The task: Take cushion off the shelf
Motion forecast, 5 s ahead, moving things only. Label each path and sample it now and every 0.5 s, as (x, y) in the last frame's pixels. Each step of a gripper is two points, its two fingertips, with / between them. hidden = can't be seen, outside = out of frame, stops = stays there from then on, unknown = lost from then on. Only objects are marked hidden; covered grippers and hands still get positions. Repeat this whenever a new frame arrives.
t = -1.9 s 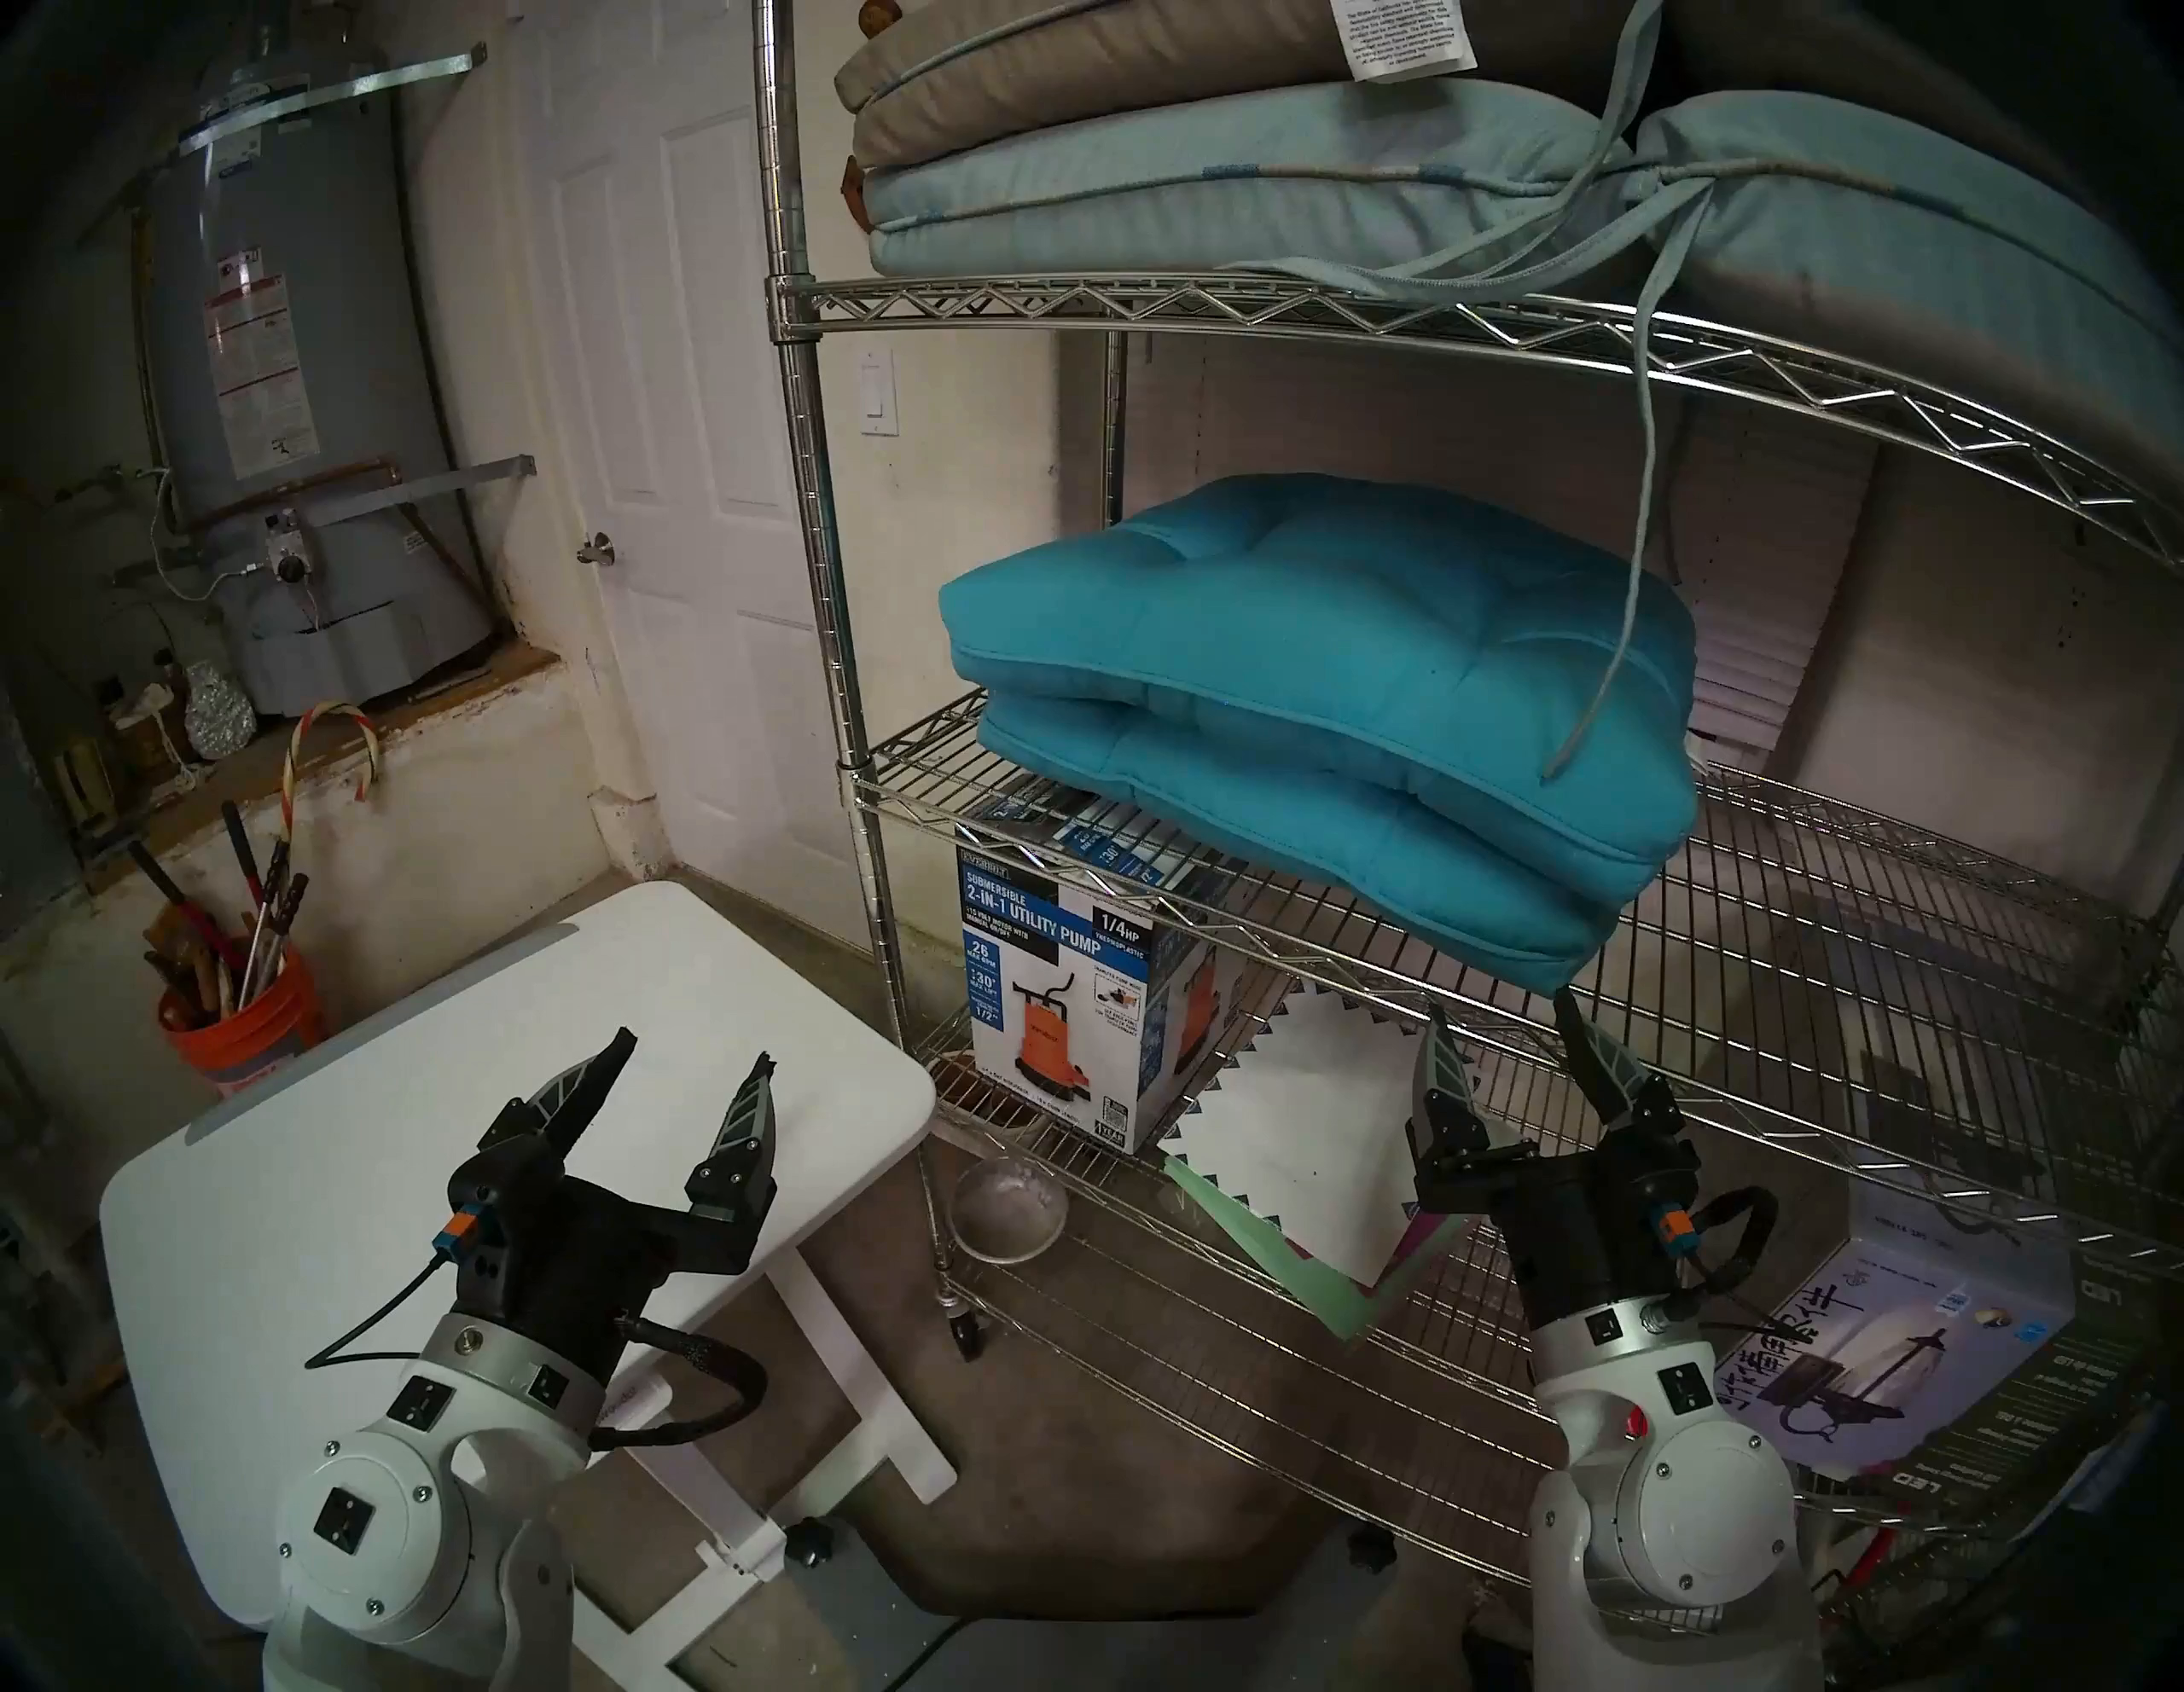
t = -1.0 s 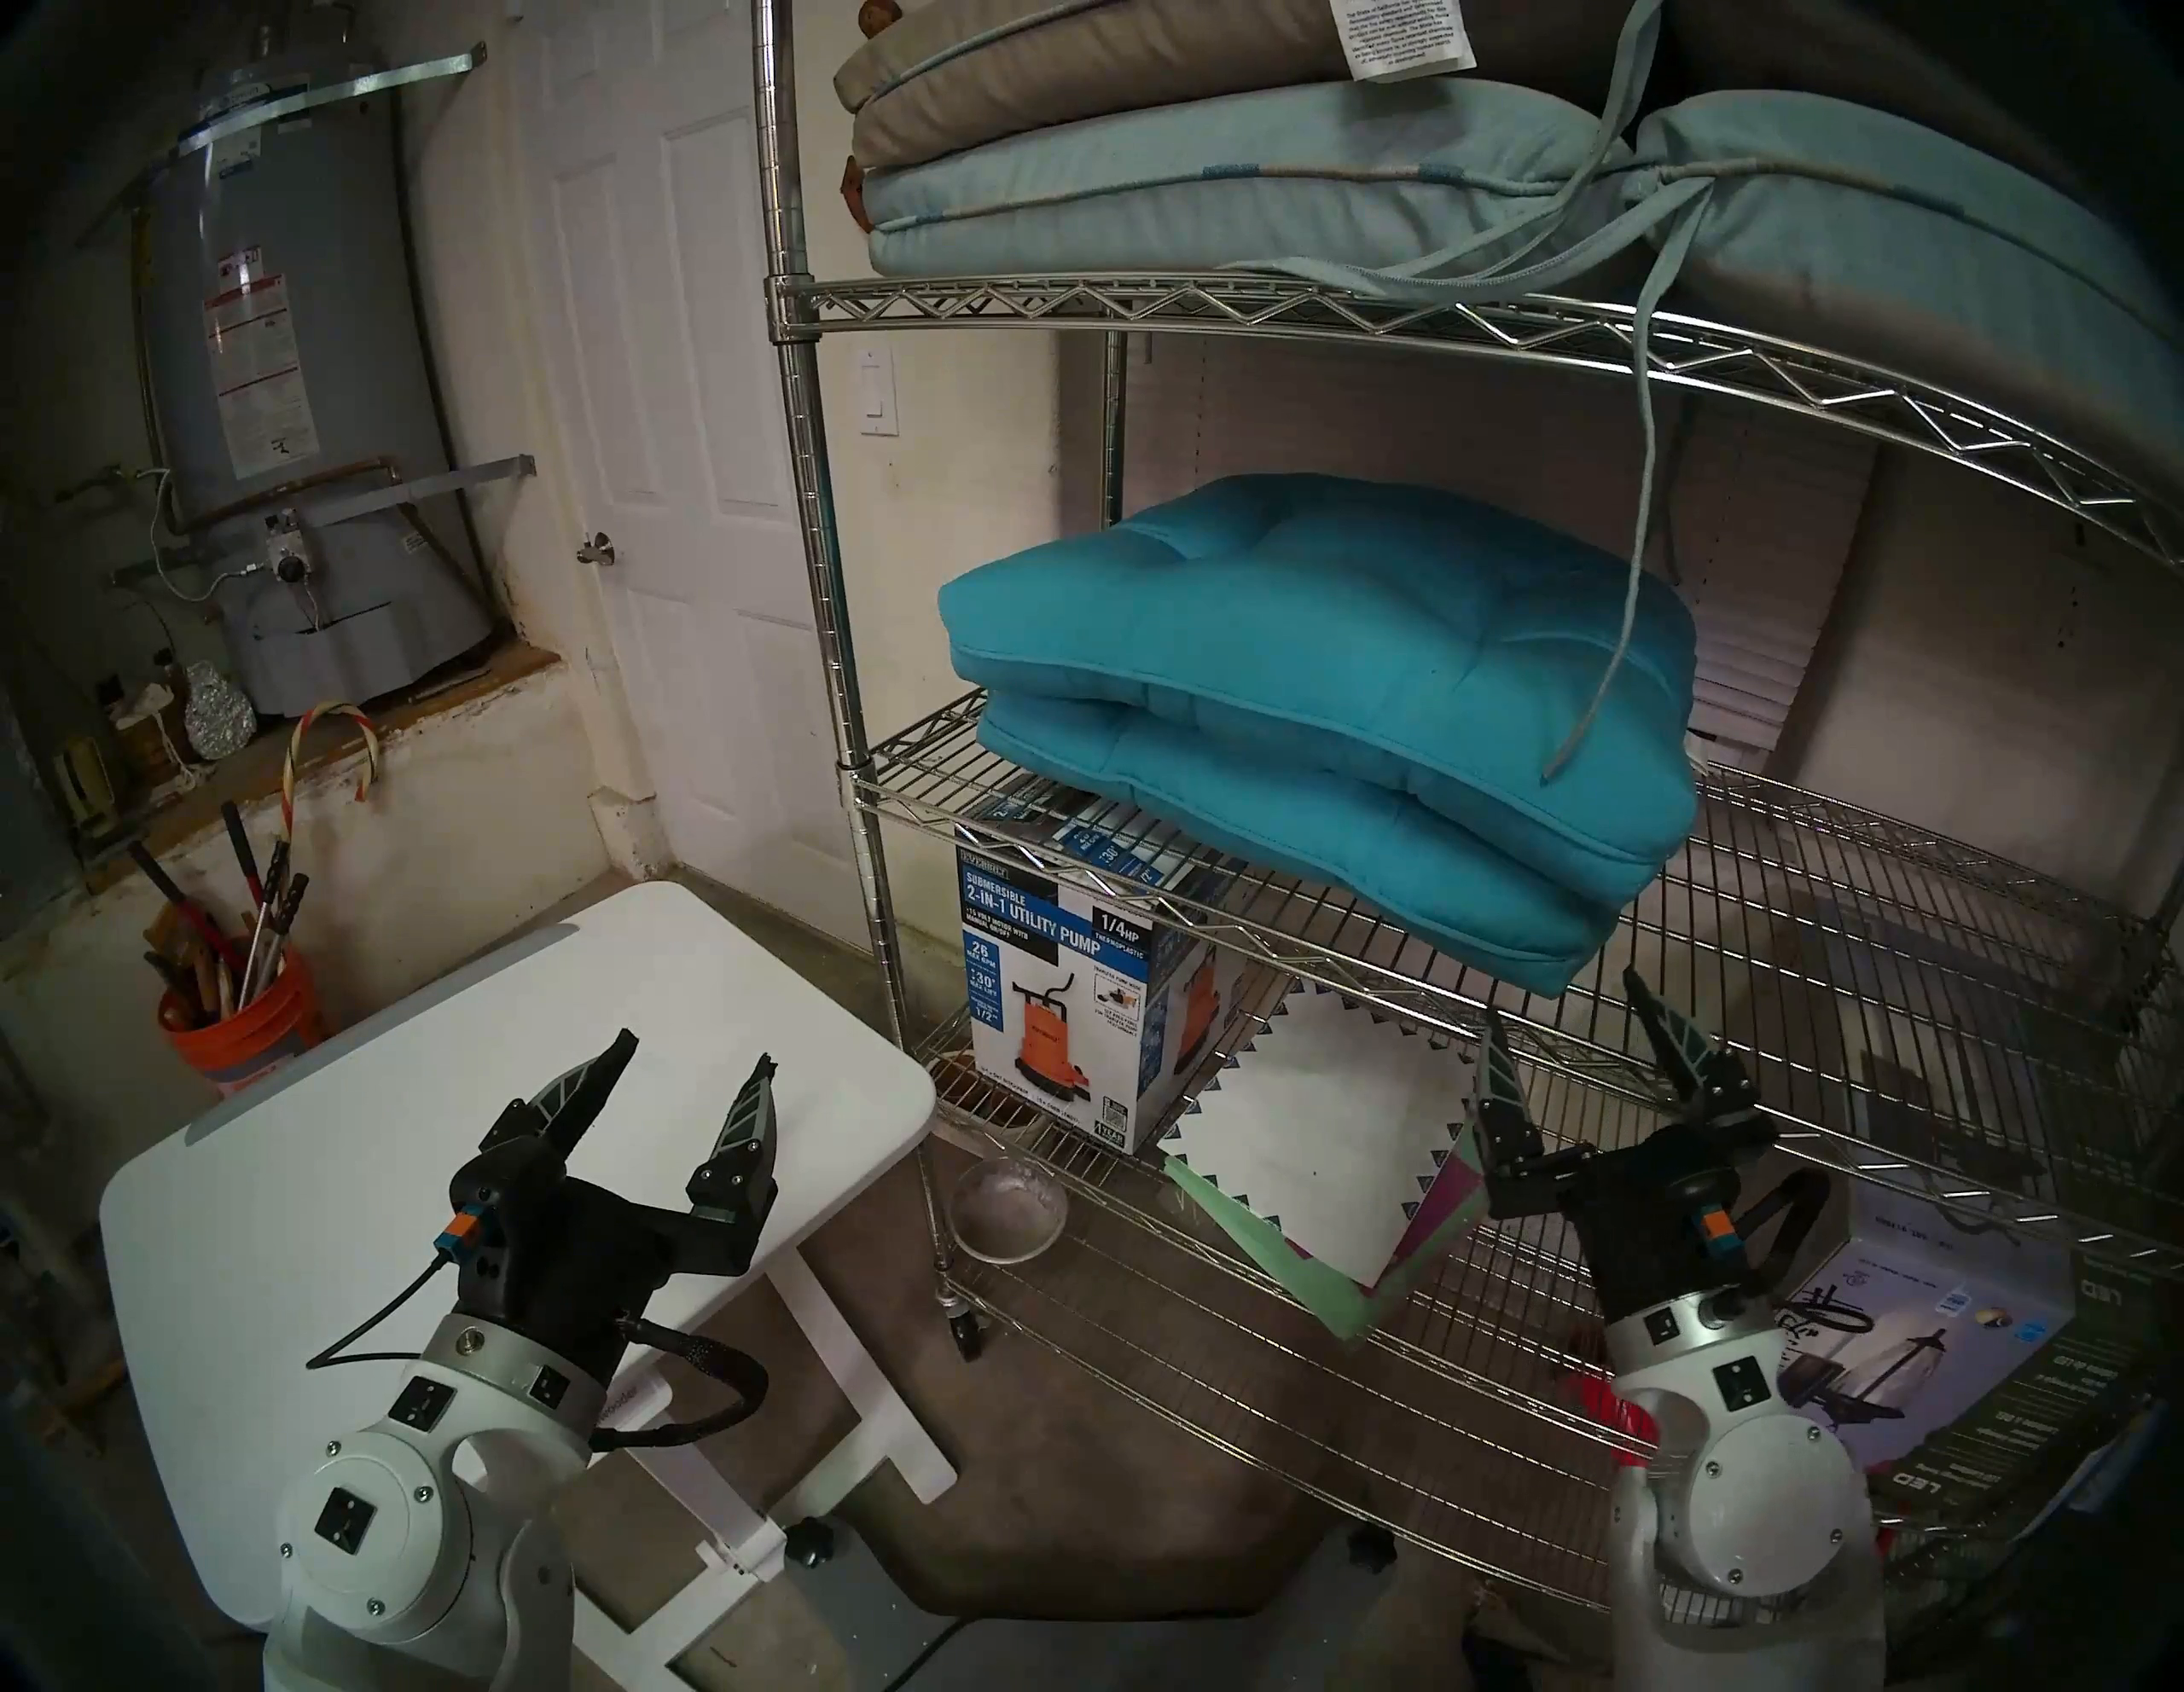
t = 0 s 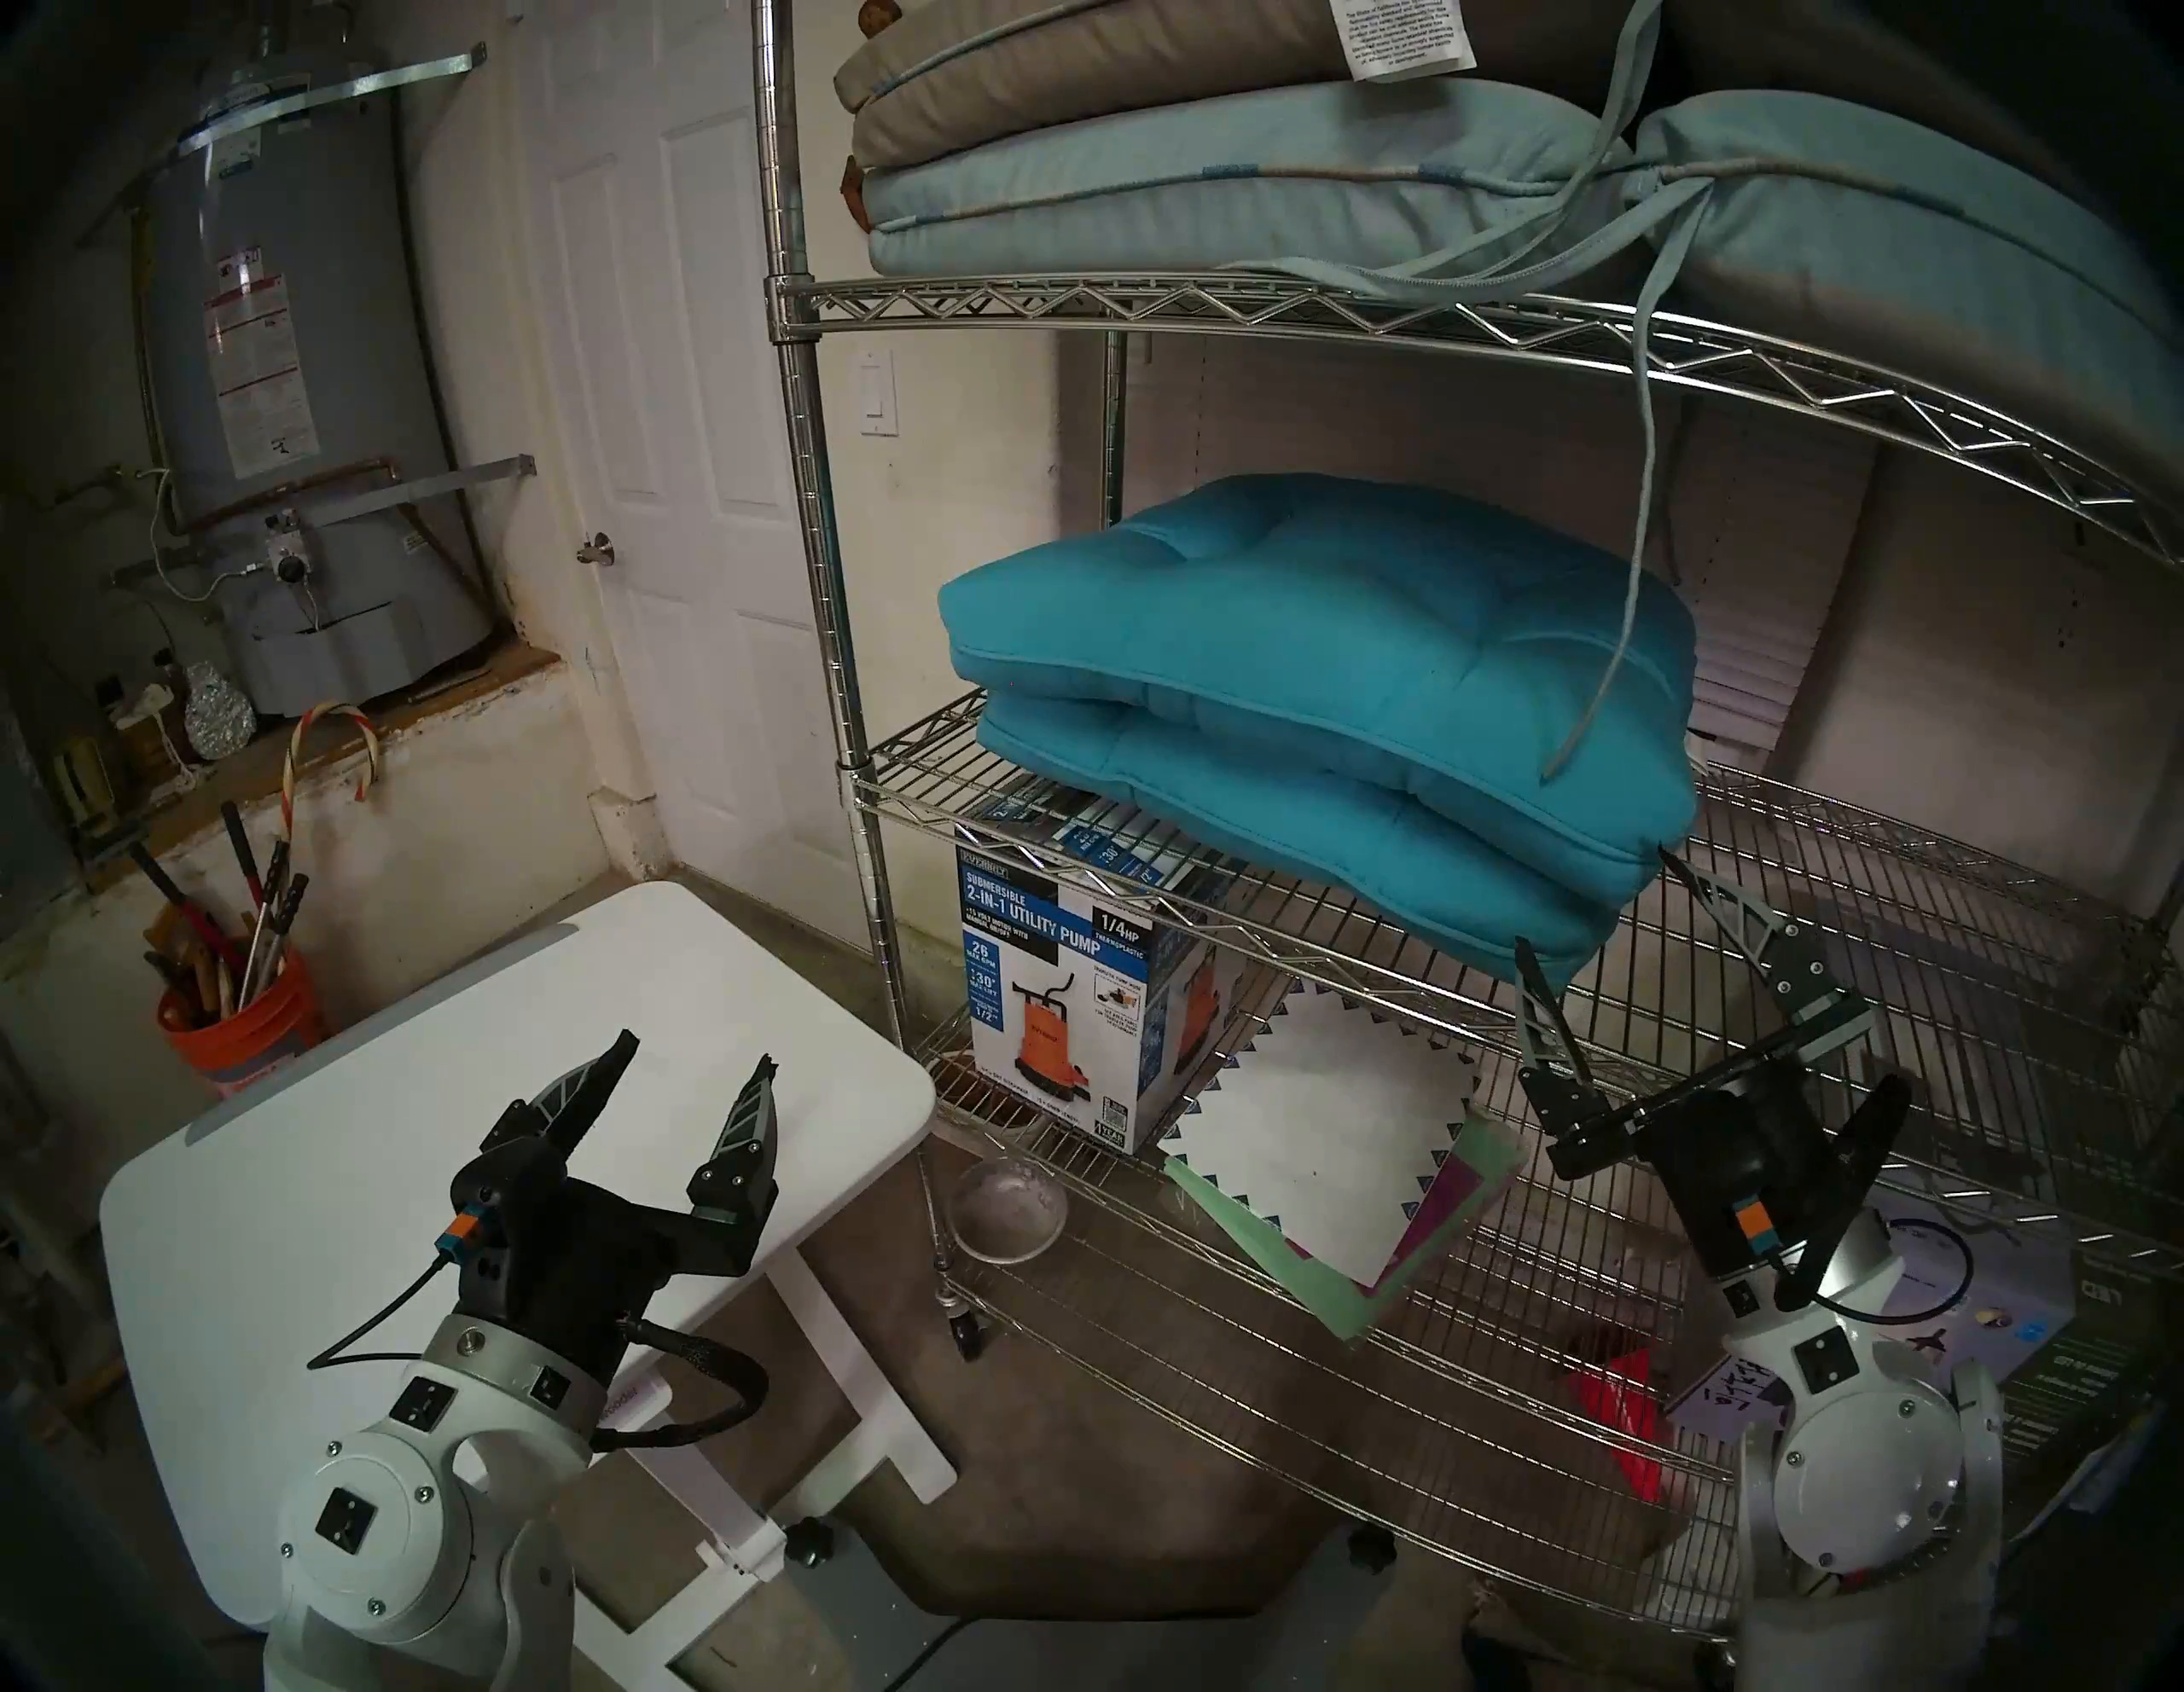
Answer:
robot's right gripper: (1673, 864)/(1530, 944) (1658, 819)/(1527, 910) (1679, 798)/(1566, 899) (1648, 792)/(1544, 894) (1637, 762)/(1548, 860) (1663, 704)/(1570, 810) (1671, 698)/(1583, 802) (1709, 699)/(1618, 810) (1631, 781)/(1610, 806) (1668, 782)/(1644, 809) (1637, 826)/(1613, 852)

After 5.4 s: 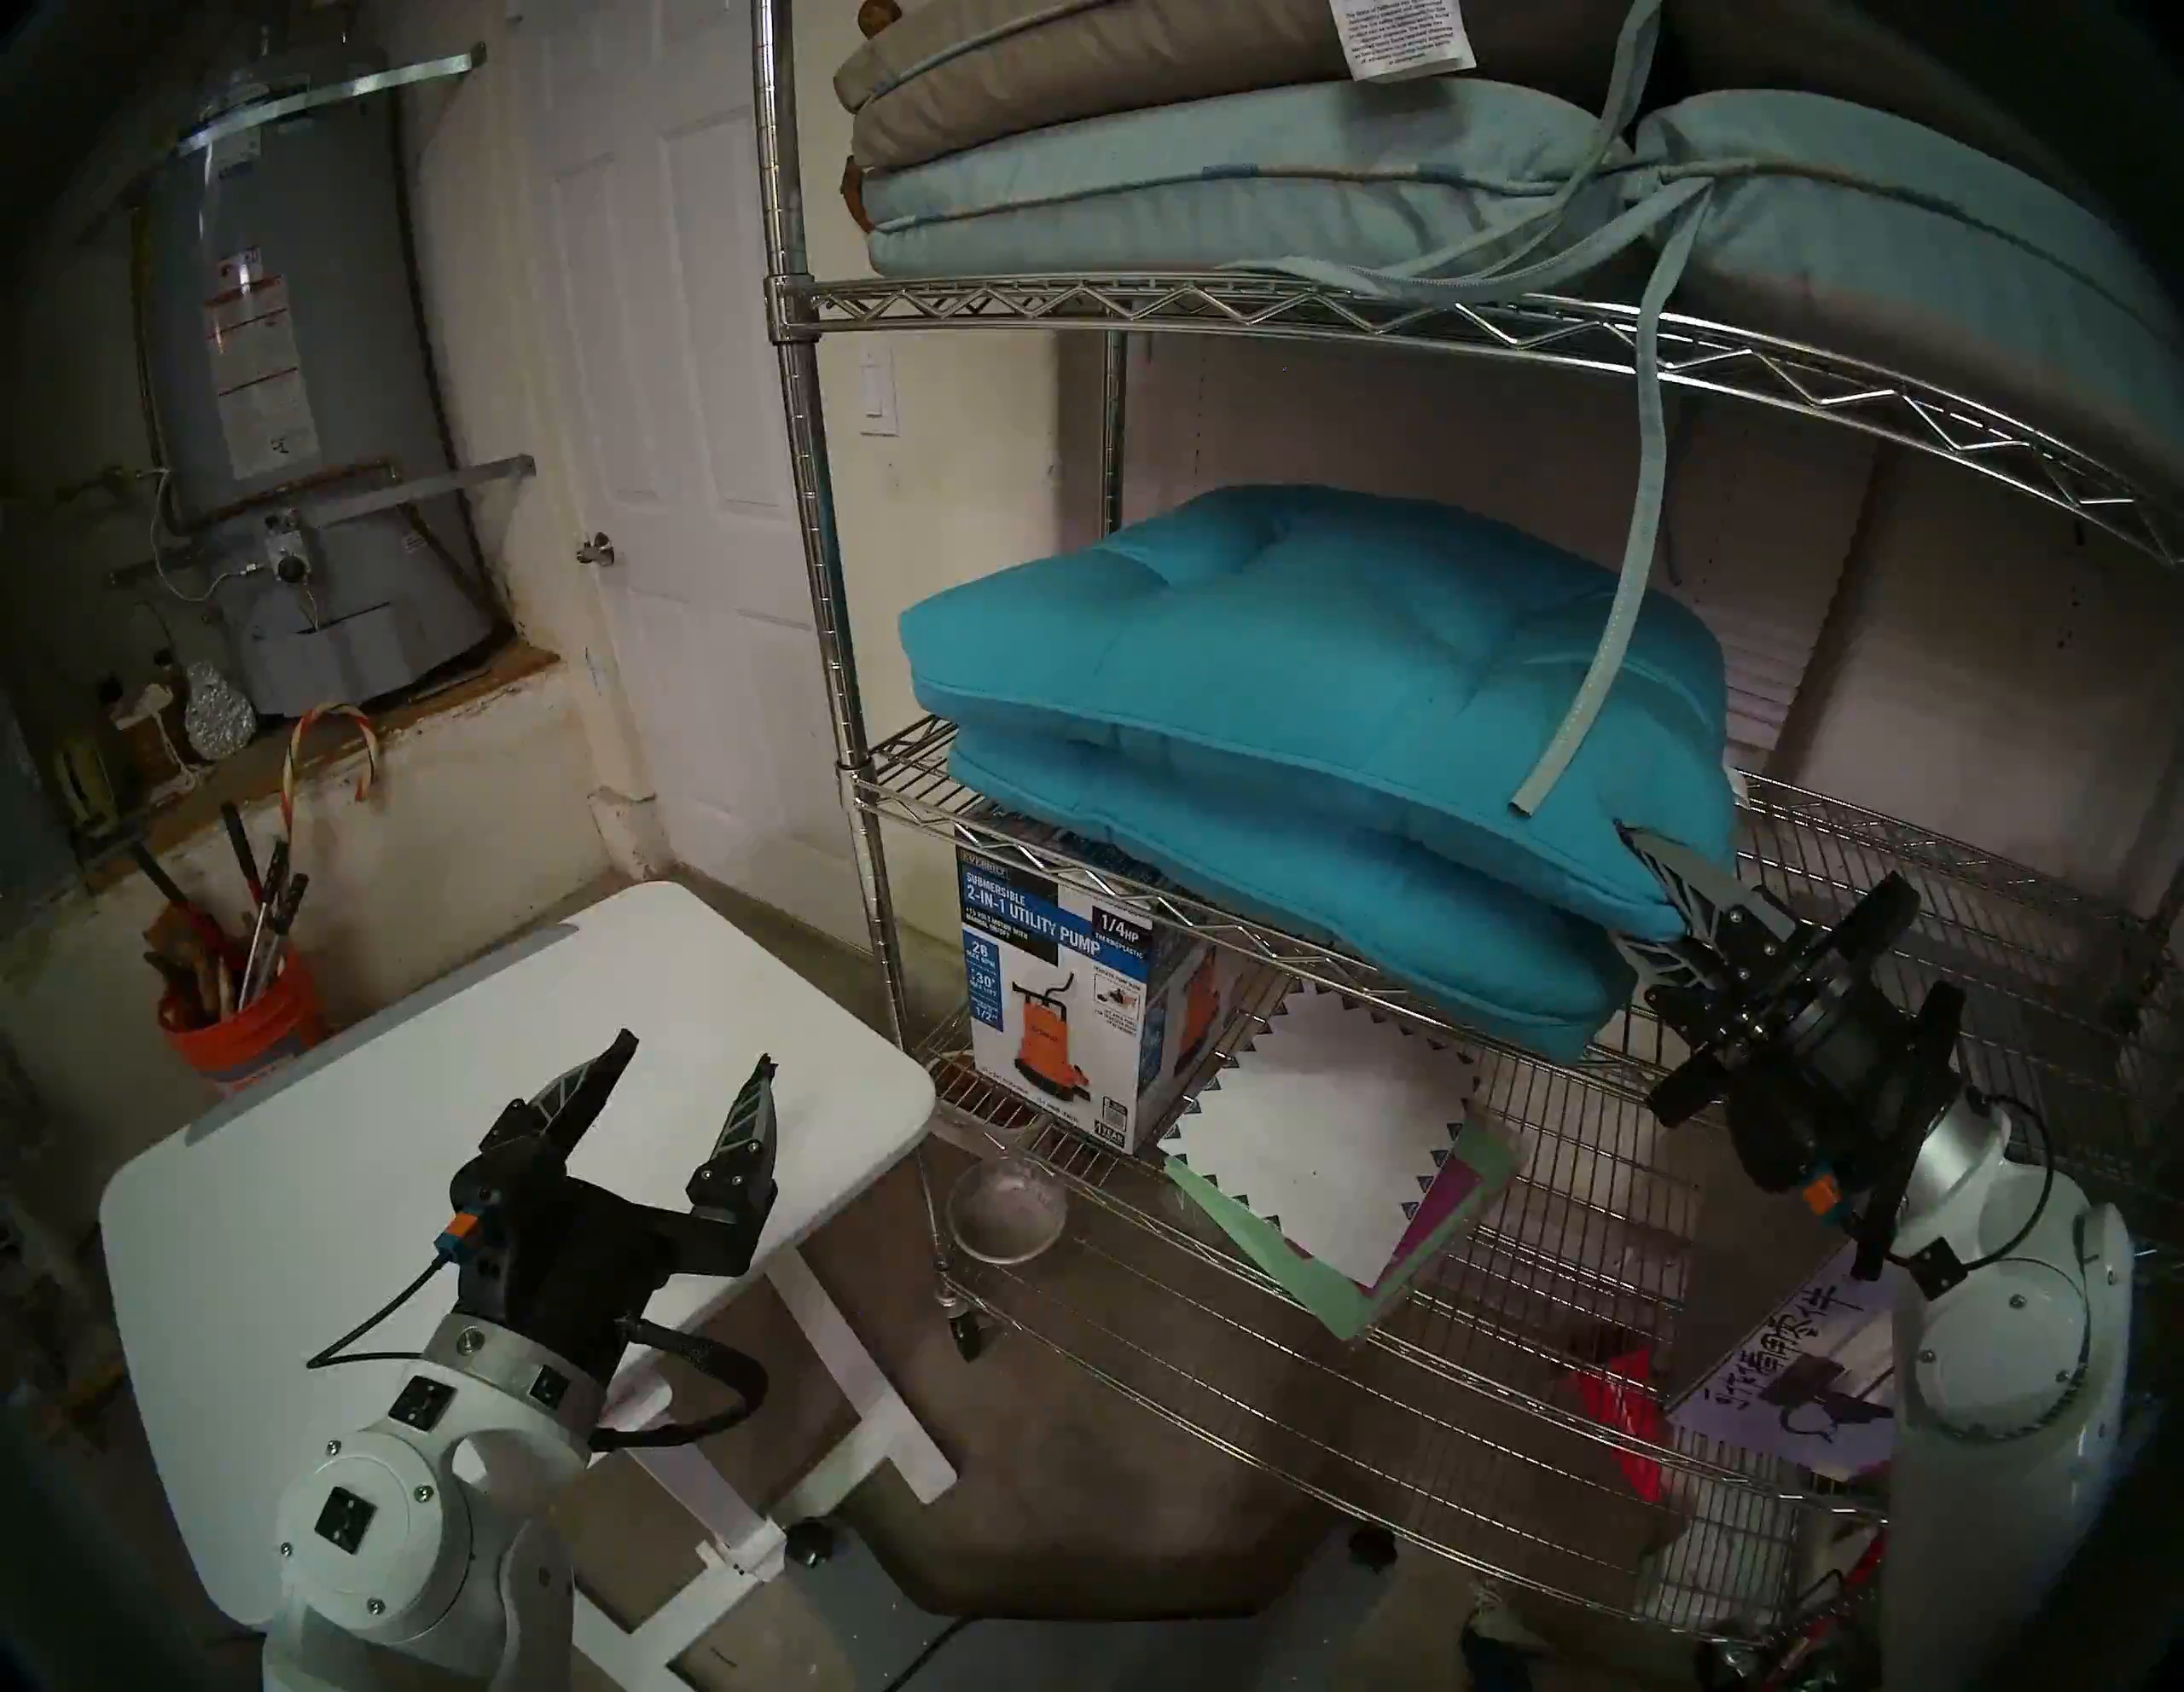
robot's left gripper: (634, 1046)/(764, 1063) (554, 991)/(692, 1029) (508, 867)/(639, 945) (567, 774)/(676, 868) (619, 718)/(713, 813) (698, 680)/(775, 777) (741, 644)/(806, 742) (796, 612)/(852, 711) (860, 586)/(911, 685) (887, 589)/(936, 686) (924, 613)/(964, 709)
robot's right gripper: (1618, 837)/(1595, 863) (1620, 850)/(1601, 871) (1625, 863)/(1605, 885) (1618, 881)/(1597, 902) (1611, 882)/(1591, 903) (1602, 878)/(1582, 898) (1600, 882)/(1581, 902) stops

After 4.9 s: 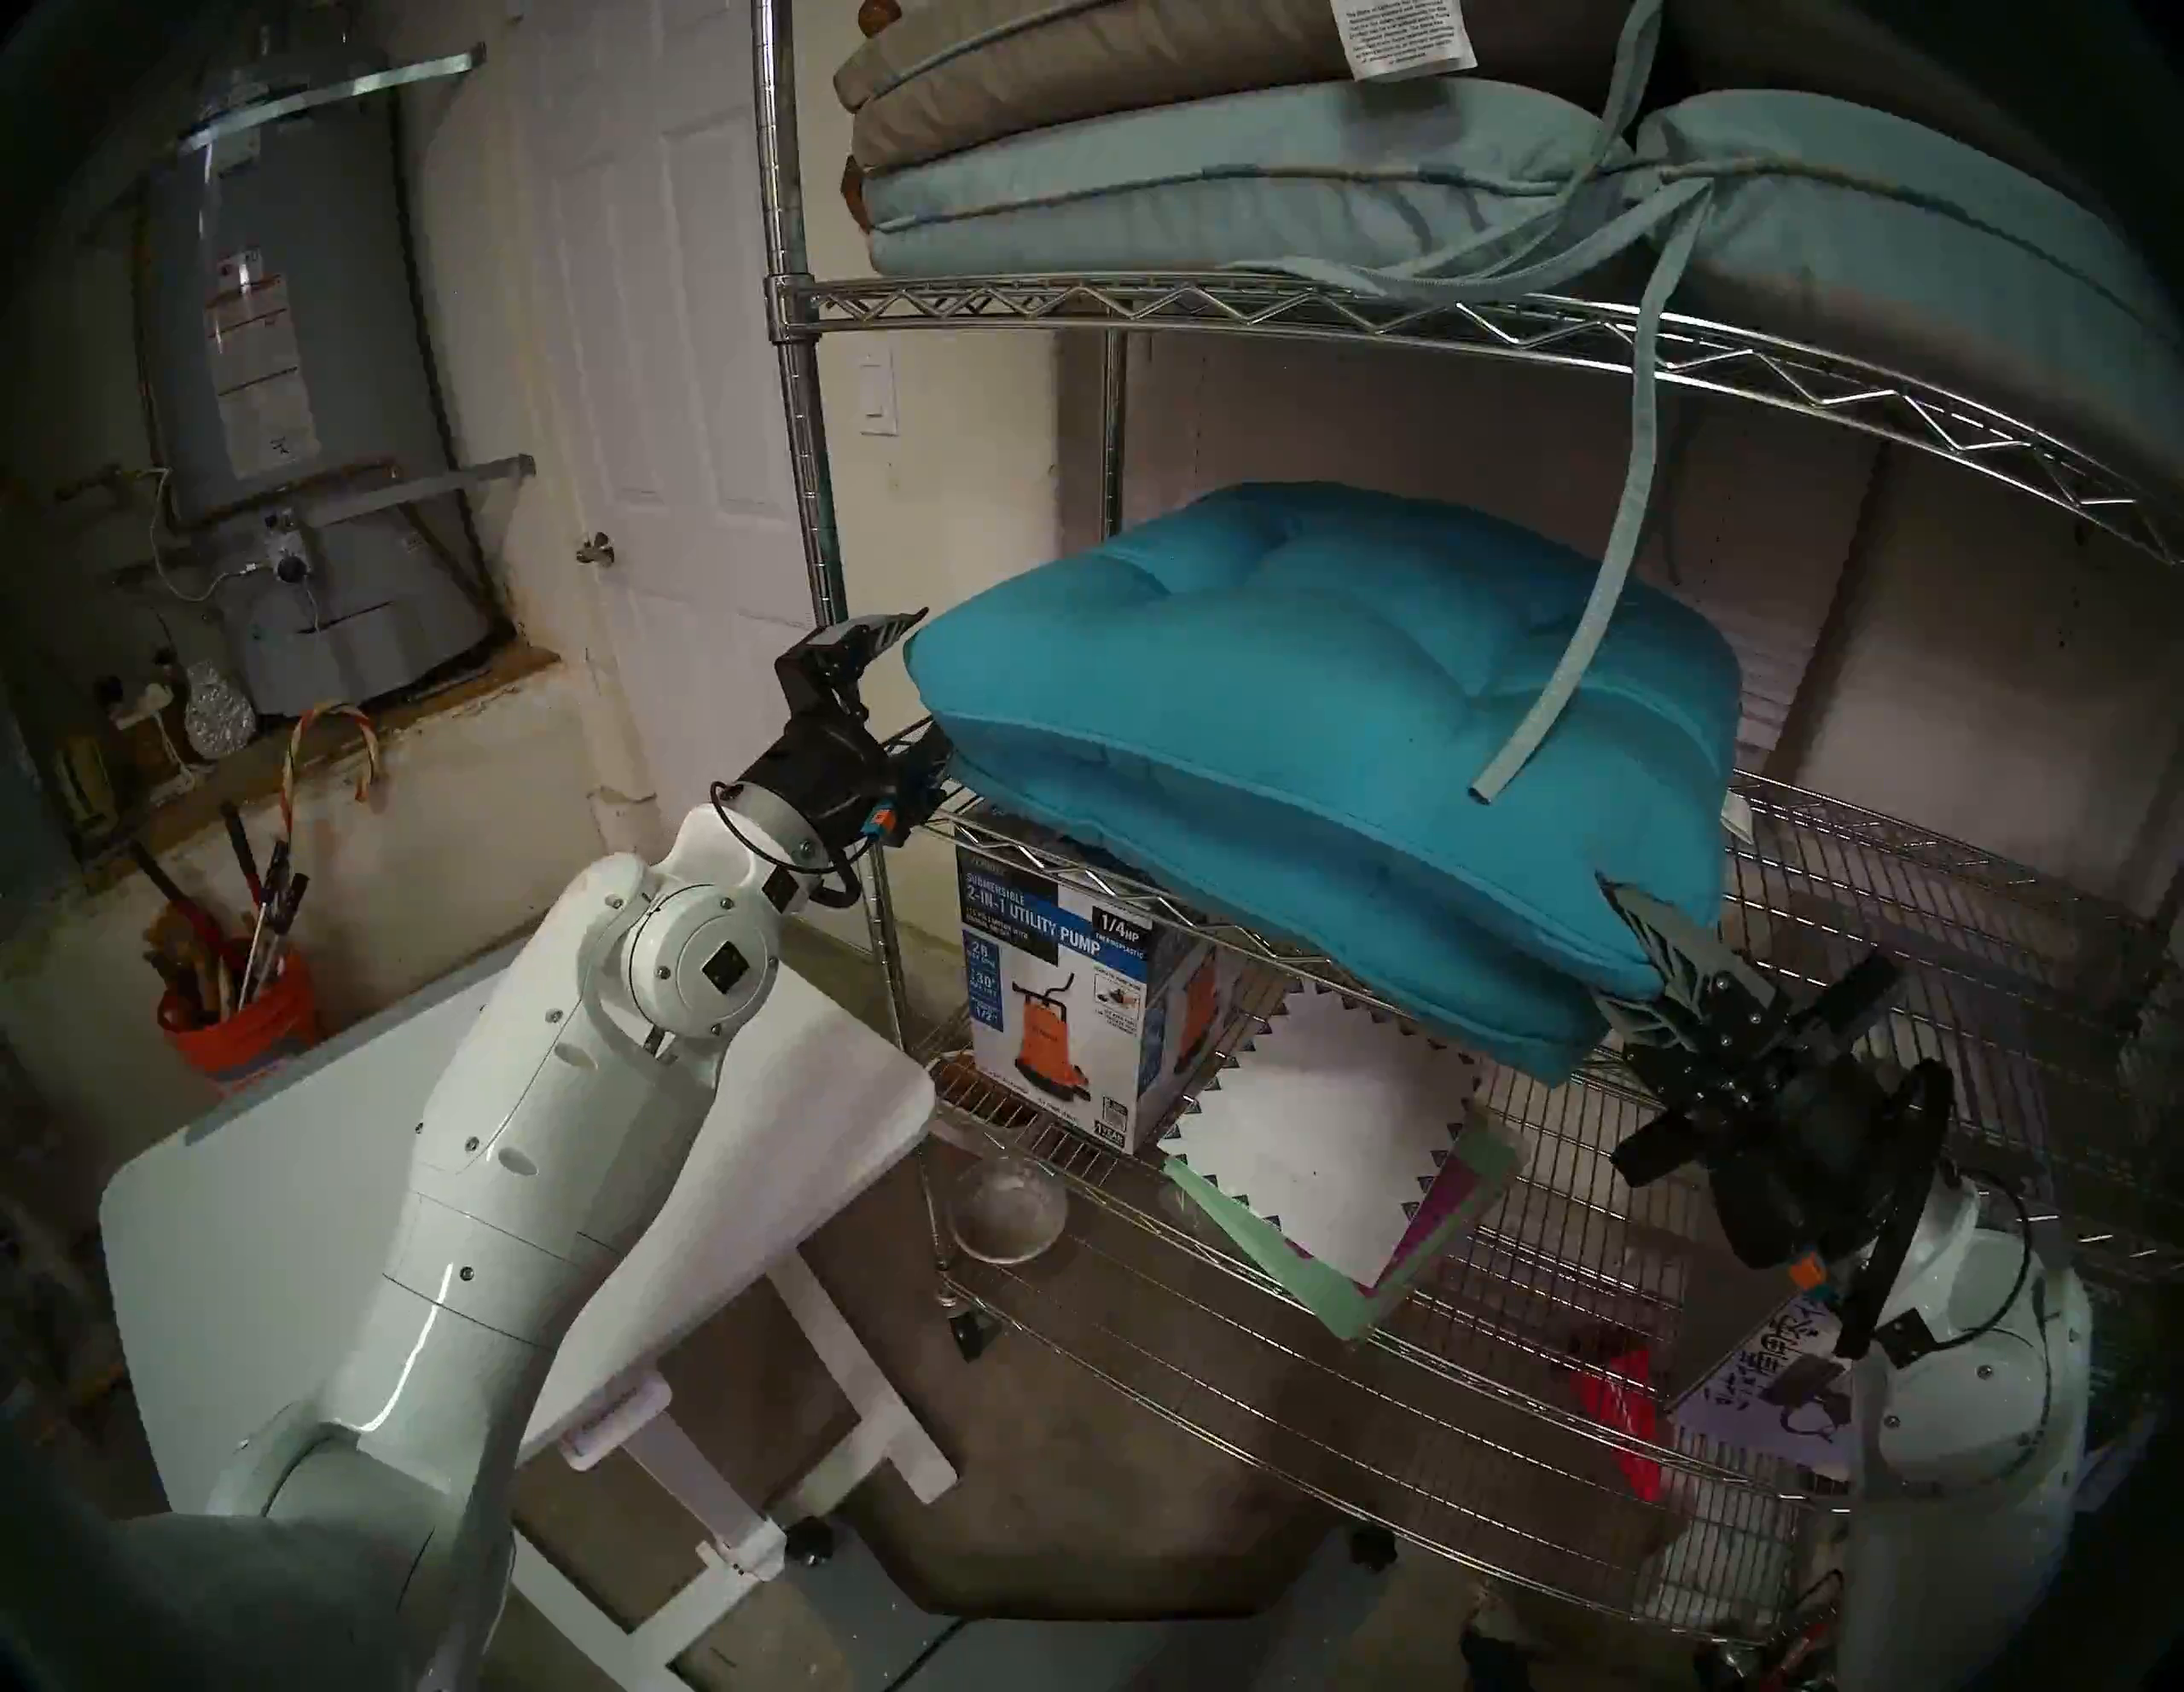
teal tufted cushion: (1355, 703) (1368, 706) (1361, 704) (1346, 674) (1327, 628) (1310, 574) (1294, 519) (1281, 490) (1271, 466) (1261, 444) (1250, 426)
robot's left gripper: (914, 611)/(956, 707) (962, 603)/(996, 702) (976, 632)/(986, 657) (953, 618)/(965, 643) (945, 560)/(958, 586) (919, 455)/(934, 483) (879, 353)/(896, 385) (859, 278)/(877, 311) (819, 202)/(839, 239) (769, 148)/(792, 186) (728, 115)/(750, 149)
robot's right gripper: (1597, 894)/(1576, 913) (1595, 906)/(1574, 925) (1586, 903)/(1566, 921) (1605, 827)/(1586, 843) (1646, 700)/(1627, 717) (1673, 602)/(1654, 619) (1668, 571)/(1649, 588) (1687, 551)/(1666, 569) (1727, 536)/(1705, 555) (1762, 528)/(1738, 547) (1781, 509)/(1757, 529)

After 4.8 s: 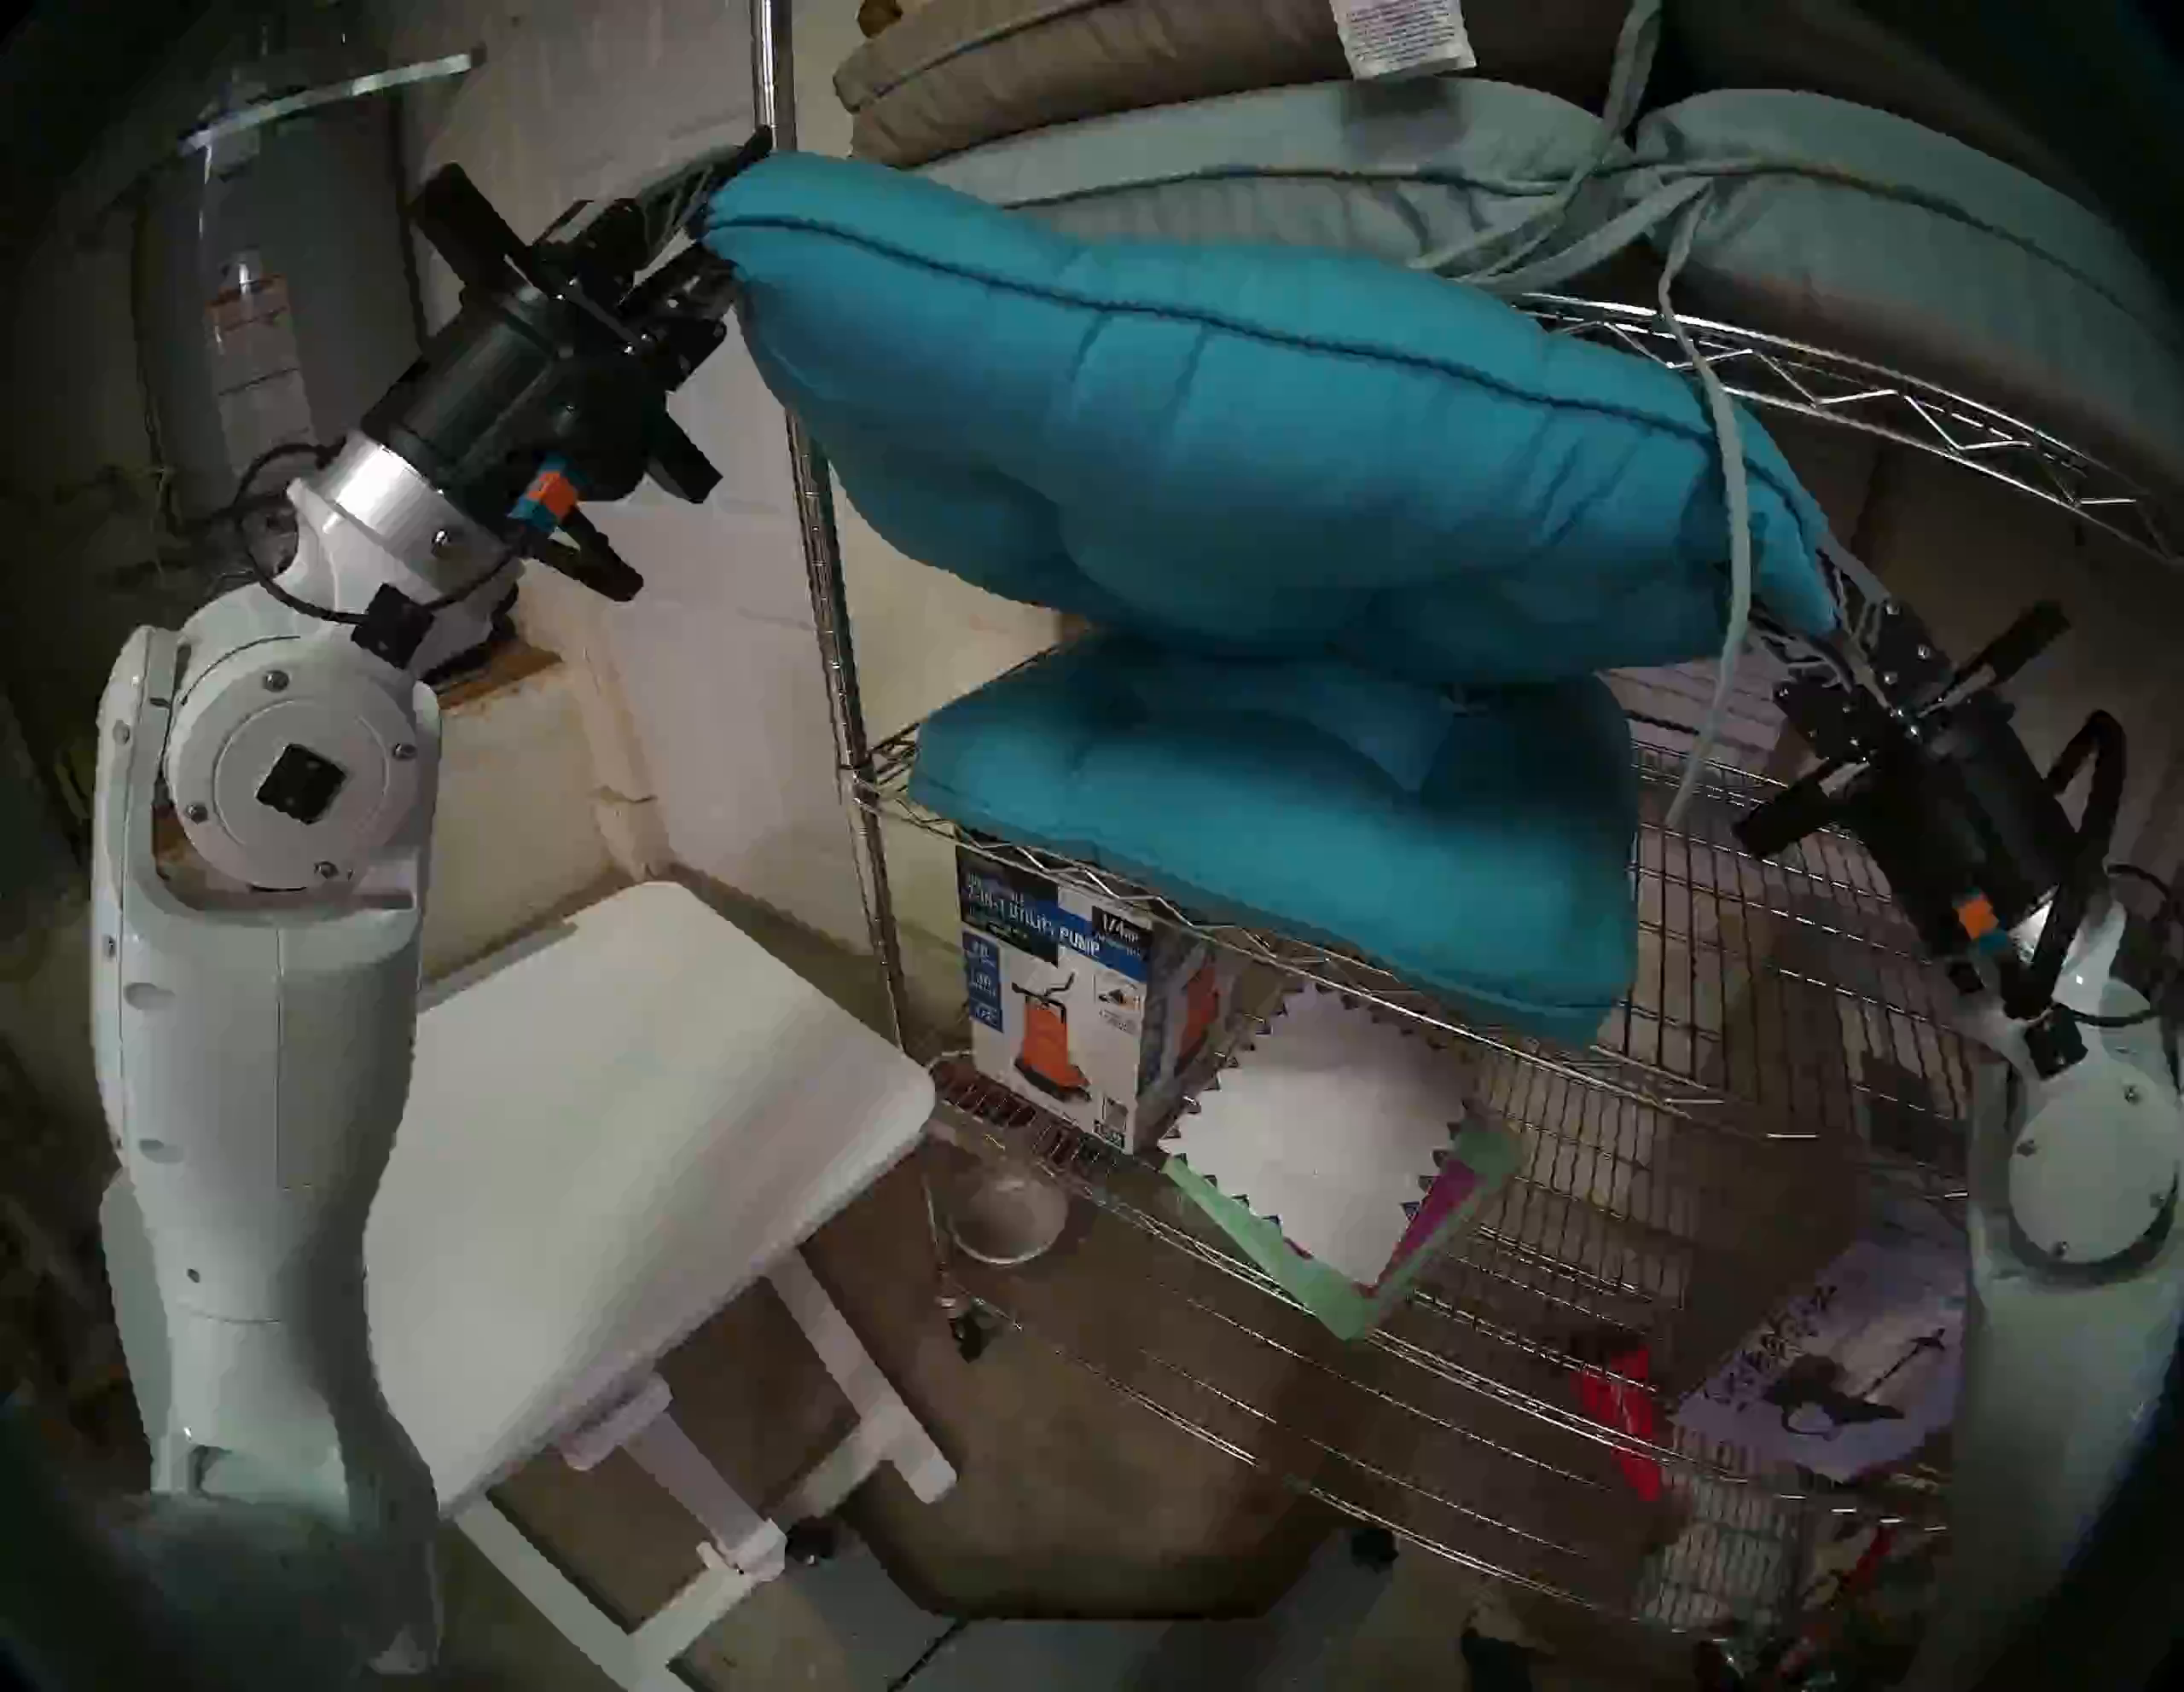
teal tufted cushion: (1256, 437) (1242, 409) (1228, 389) (1206, 363) (1177, 342) (1126, 331) (1027, 344) (894, 420) (696, 583) (556, 788) (471, 866)
robot's left gripper: (747, 135)/(768, 169) (697, 83)/(718, 114) (646, 57)/(663, 78) outside stops
robot's right gripper: (1771, 519)/(1747, 539) (1803, 505)/(1779, 525) (1833, 516)/(1808, 535) (1864, 508)/(1839, 527) (1902, 474)/(1880, 491) (1919, 462)/(1899, 478) (1842, 521)/(1808, 548) (1681, 625)/(1642, 659) (1453, 724)/(1420, 759) (1210, 820)/(1189, 851) (1008, 839)/(995, 868)

